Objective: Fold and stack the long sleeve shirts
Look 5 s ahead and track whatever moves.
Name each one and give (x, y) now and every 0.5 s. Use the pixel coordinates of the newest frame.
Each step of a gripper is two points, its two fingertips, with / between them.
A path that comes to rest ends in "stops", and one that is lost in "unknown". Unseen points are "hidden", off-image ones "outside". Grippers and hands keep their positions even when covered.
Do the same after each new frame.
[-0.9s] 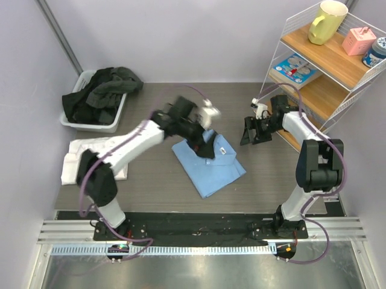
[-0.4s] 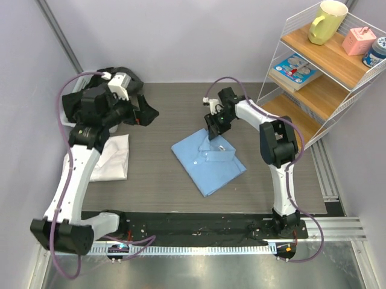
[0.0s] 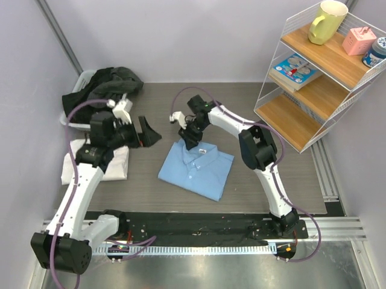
blue folded shirt: (197, 169) (195, 176) (195, 176) (198, 171) (202, 166) (205, 161) (207, 156) (204, 157) (188, 159) (162, 160) (136, 161)
robot's left gripper: (144, 136)/(161, 136) (151, 167)/(165, 160) (149, 163)/(158, 156) (150, 168)/(157, 160) (153, 173)/(161, 161) (153, 171)/(160, 159) (160, 169)/(170, 155) (174, 166)/(181, 152) (178, 163)/(181, 157) (159, 154)/(160, 154) (125, 153)/(125, 153)
robot's right gripper: (188, 149)/(189, 144) (190, 130)/(191, 125) (201, 182)/(202, 179) (208, 153)/(209, 150) (185, 189)/(185, 184) (187, 190)/(186, 186) (184, 171)/(184, 171) (179, 170)/(179, 169) (170, 172)/(170, 172) (180, 167)/(186, 148) (195, 160)/(203, 144)

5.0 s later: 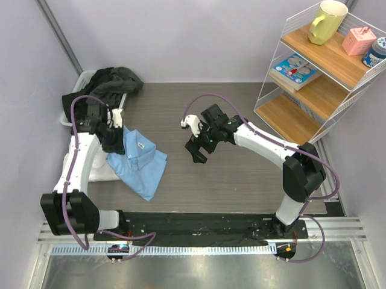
blue folded shirt: (137, 161) (124, 155) (117, 143) (112, 144) (108, 151) (104, 153) (99, 156) stops
robot's left gripper: (124, 152)/(124, 152) (114, 145)/(114, 145) (111, 132)/(112, 132) (104, 137)/(105, 137) (97, 141)/(98, 141) (88, 146)/(89, 146) (62, 143)/(82, 143) (68, 135)/(92, 137) (149, 132)/(167, 139) (146, 134)/(165, 140) (116, 121)/(141, 125)
robot's right gripper: (195, 161)/(203, 145) (195, 162)/(203, 147) (195, 163)/(203, 147) (196, 164)/(204, 148) (196, 165)/(205, 149) (197, 165)/(205, 150) (200, 166)/(209, 151) (215, 150)/(227, 137) (233, 153)/(249, 148) (237, 149)/(254, 143) (251, 136)/(271, 129)

